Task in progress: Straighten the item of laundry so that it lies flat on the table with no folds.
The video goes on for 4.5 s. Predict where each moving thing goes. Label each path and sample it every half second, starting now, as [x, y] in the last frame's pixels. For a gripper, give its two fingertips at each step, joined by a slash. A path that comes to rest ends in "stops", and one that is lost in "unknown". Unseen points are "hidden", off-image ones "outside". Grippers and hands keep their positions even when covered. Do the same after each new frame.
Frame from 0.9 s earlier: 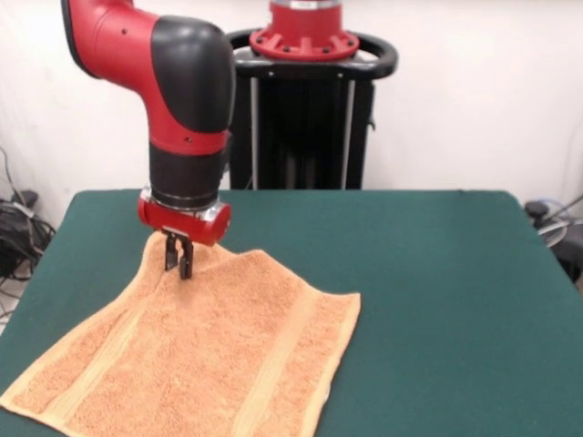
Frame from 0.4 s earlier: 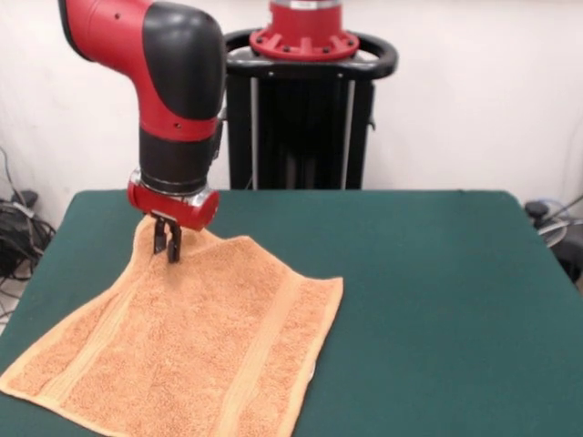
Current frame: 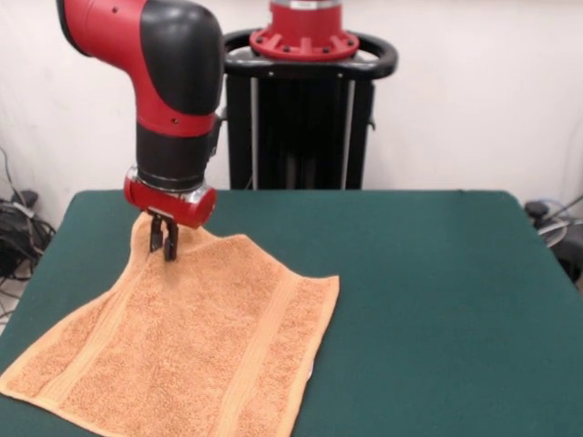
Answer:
gripper: [169, 256]/[169, 256] [178, 260]/[151, 251] [177, 260]/[150, 250] [184, 267]/[158, 258] [167, 297]/[136, 287] [143, 311]/[110, 300] [142, 311]/[108, 300] [145, 302]/[110, 291] [134, 255]/[99, 242] [144, 196]/[108, 184]

